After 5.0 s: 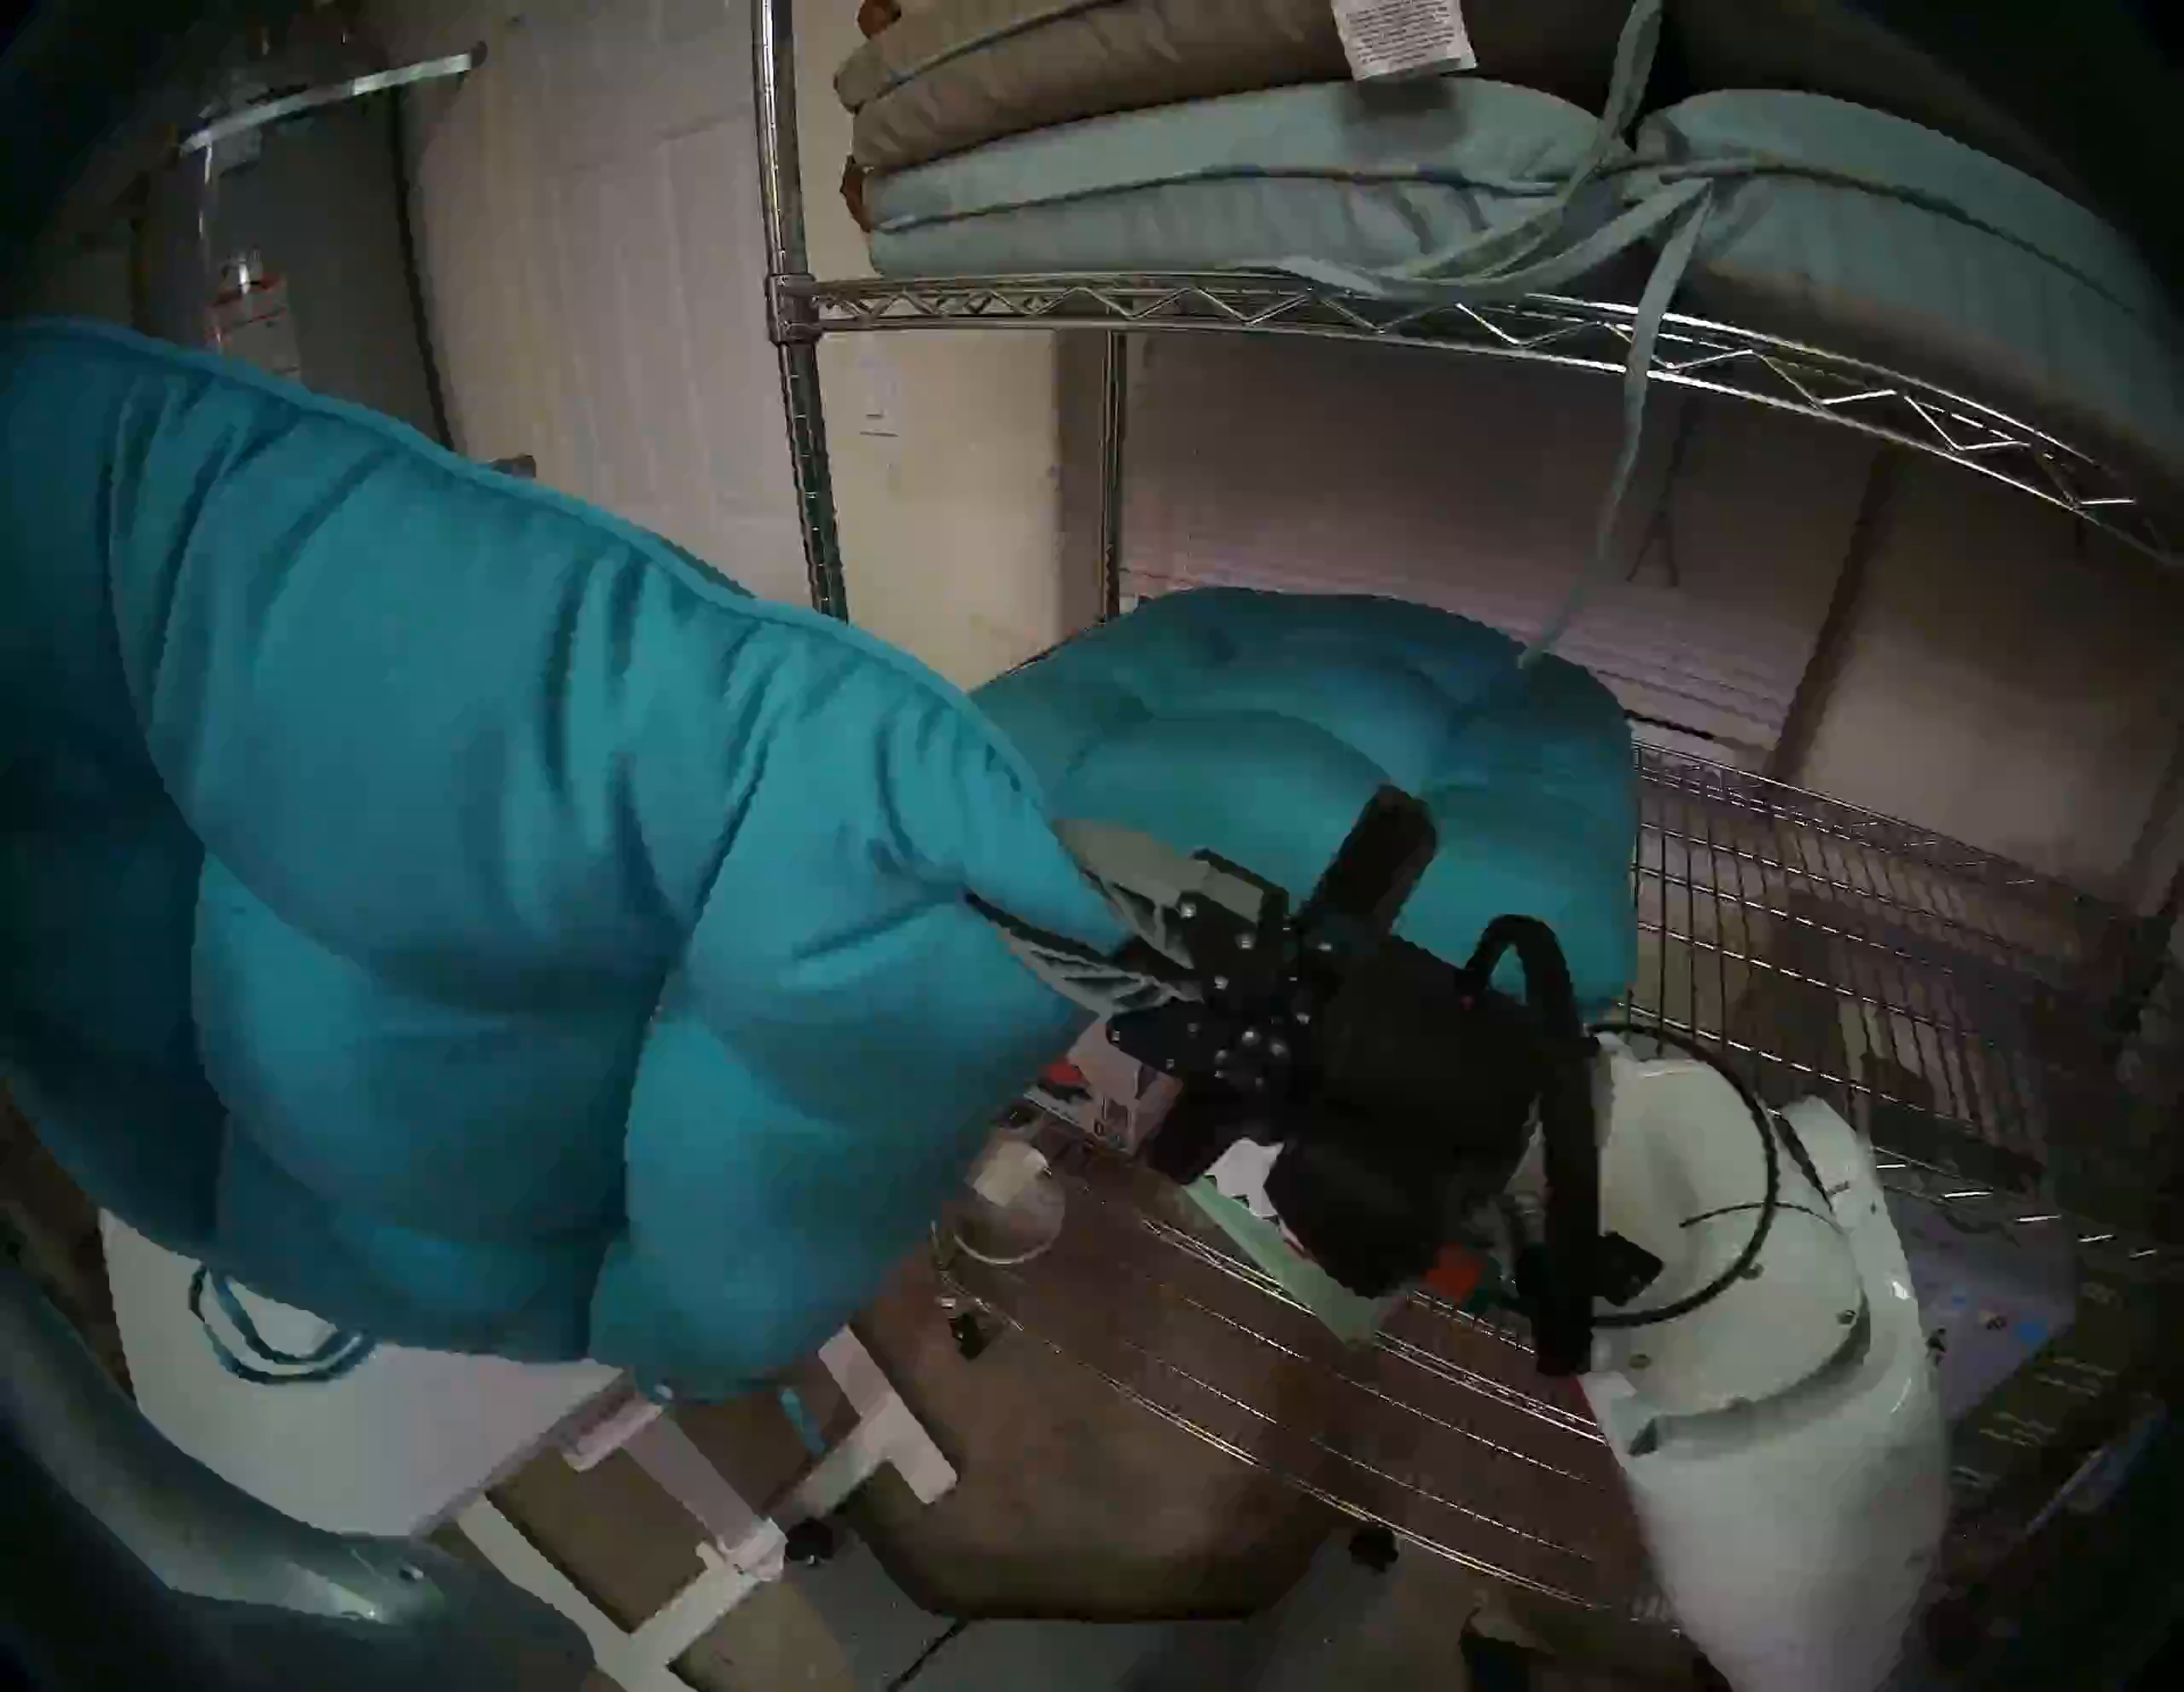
teal tufted cushion: (471, 866) (442, 896) (415, 925) (396, 961) (388, 993) (394, 1001) (370, 1057) (338, 1126) (355, 1205) (375, 1232) (386, 1237)
robot's right gripper: (1008, 839)/(995, 868) (831, 817)/(824, 841) (718, 760)/(714, 781) (633, 715)/(632, 735) (524, 684)/(526, 703) (463, 658)/(466, 675) (406, 745)/(410, 760) (377, 866)/(380, 880) (494, 970)/(497, 981) (580, 983)/(583, 993) (642, 1012)/(644, 1021)

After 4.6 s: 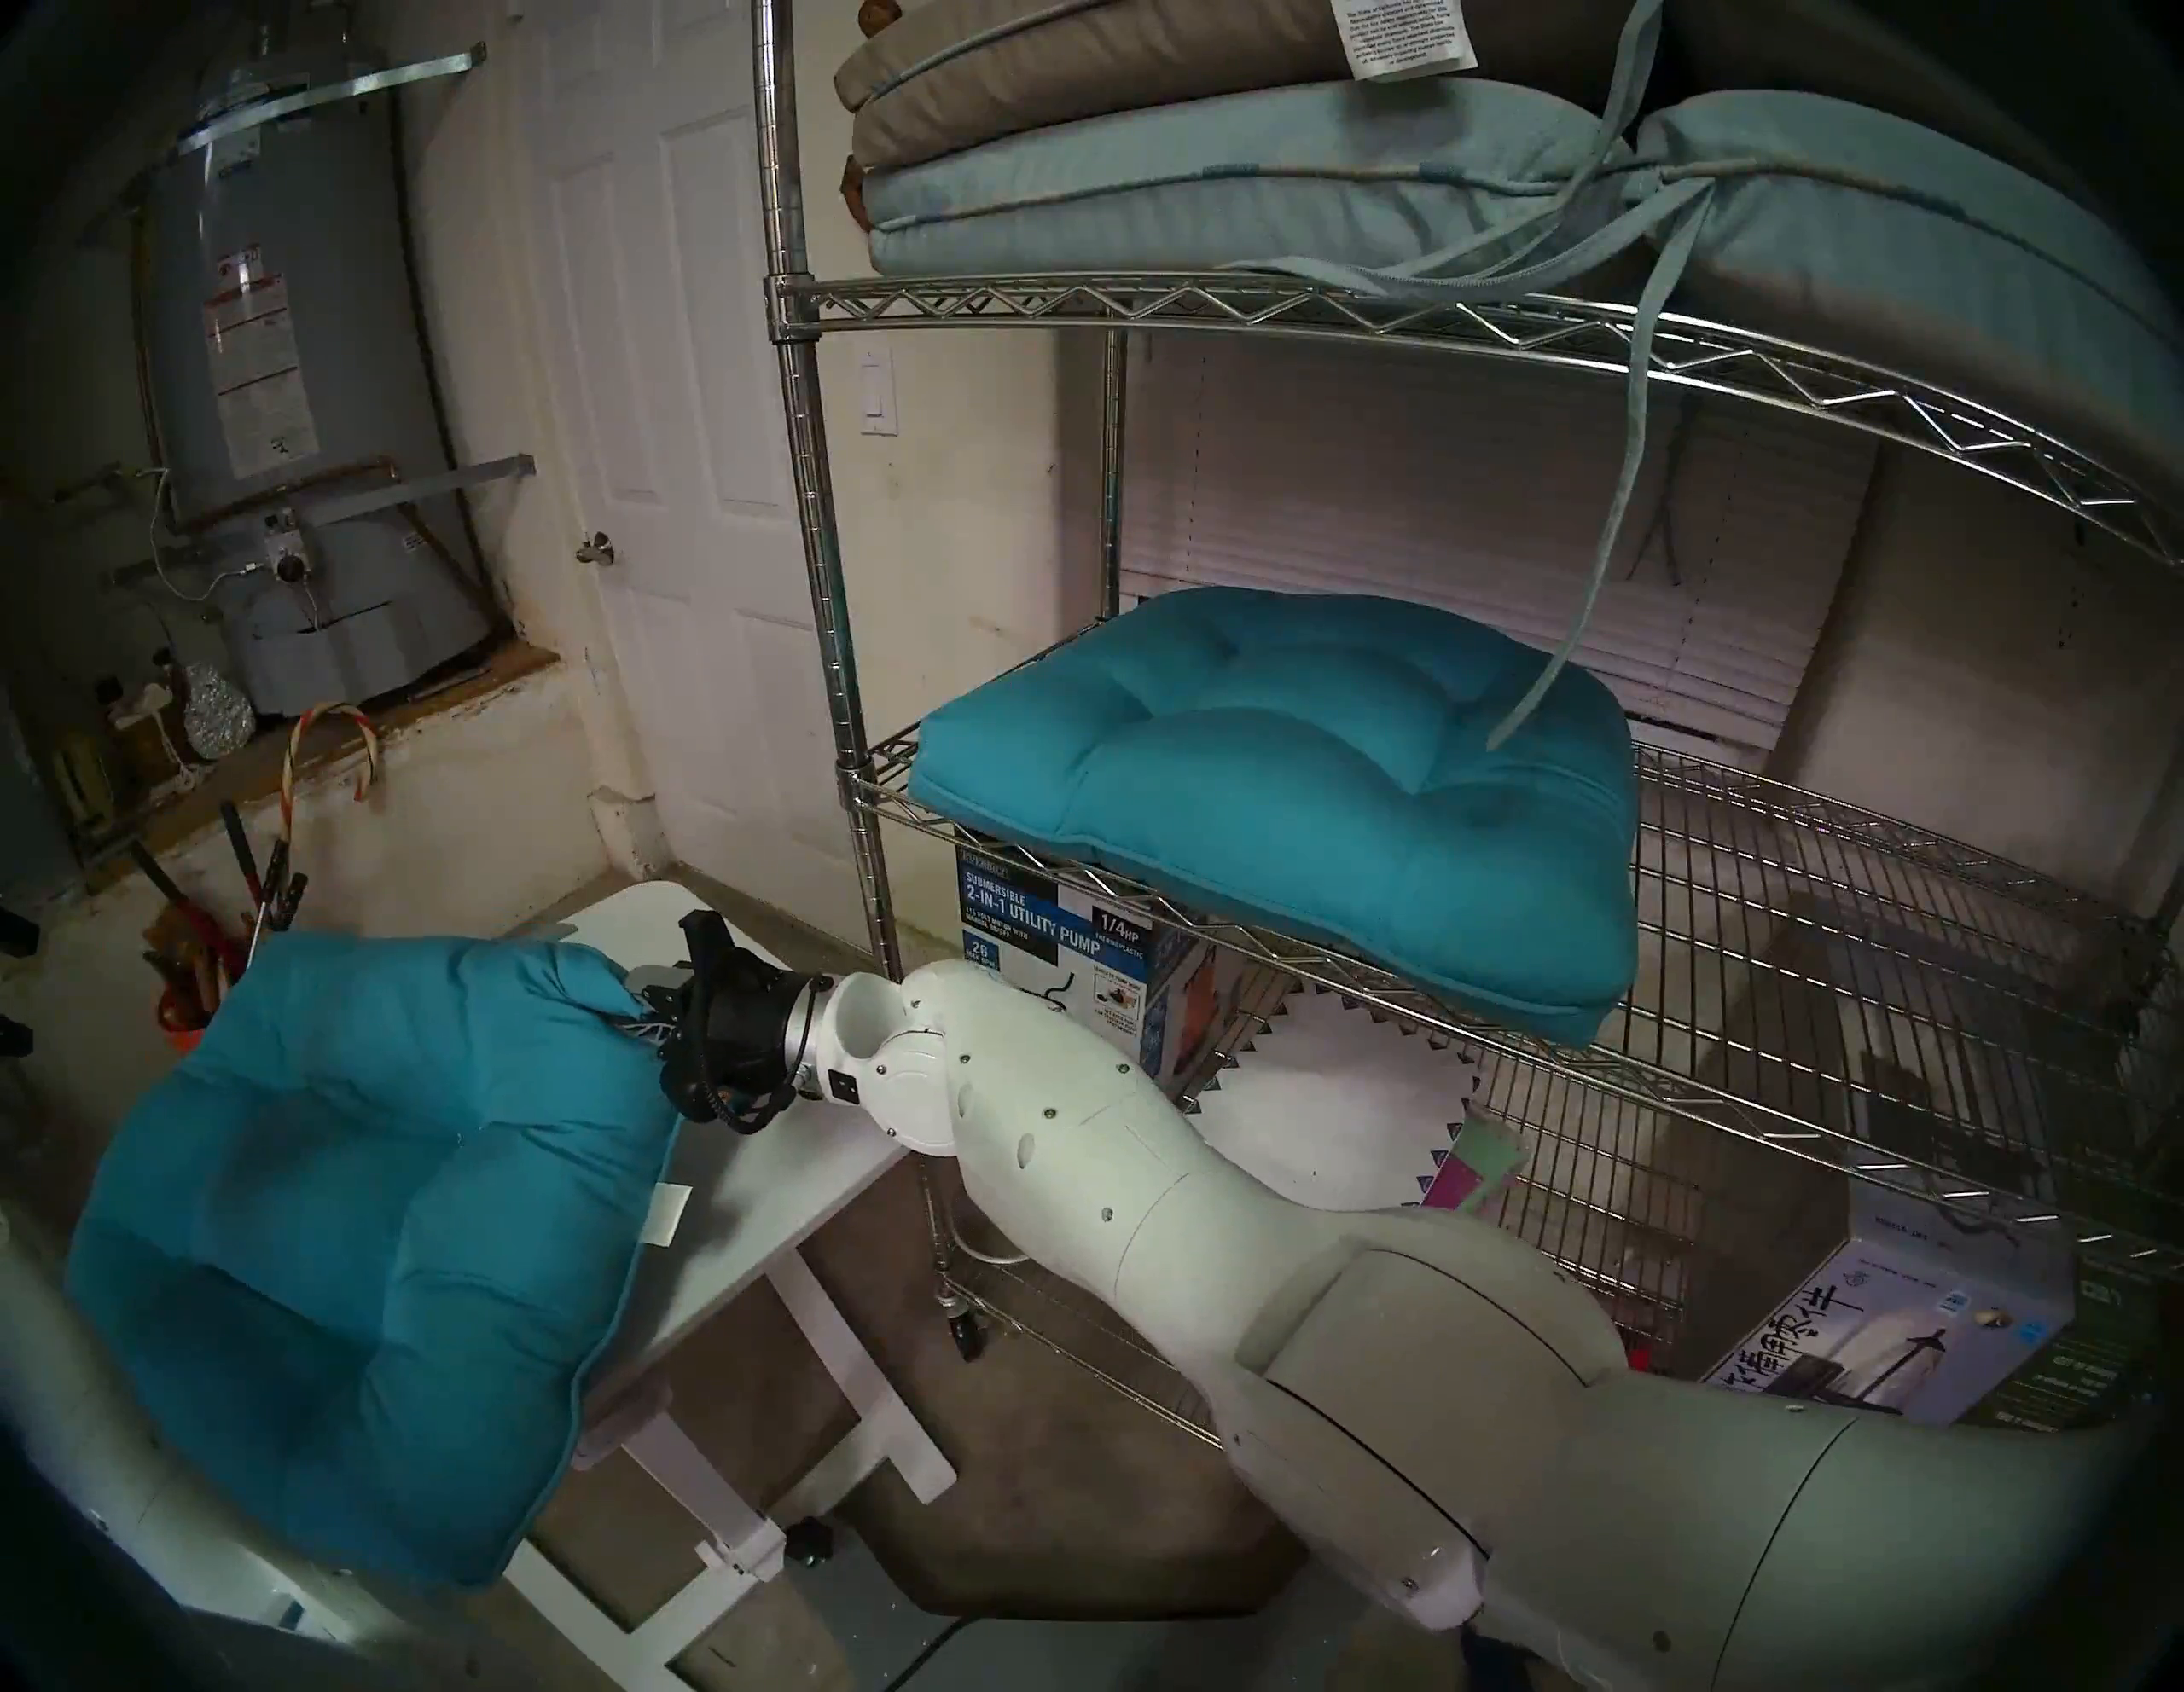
robot's right gripper: (597, 990)/(600, 1000) (648, 1014)/(651, 1023) (653, 949)/(674, 1028) (655, 949)/(676, 1029) (654, 950)/(676, 1029) (653, 947)/(675, 1027) (652, 949)/(679, 1026) (642, 946)/(679, 1015) (653, 940)/(696, 1004) (688, 965)/(741, 1011) (729, 1003)/(788, 1038)

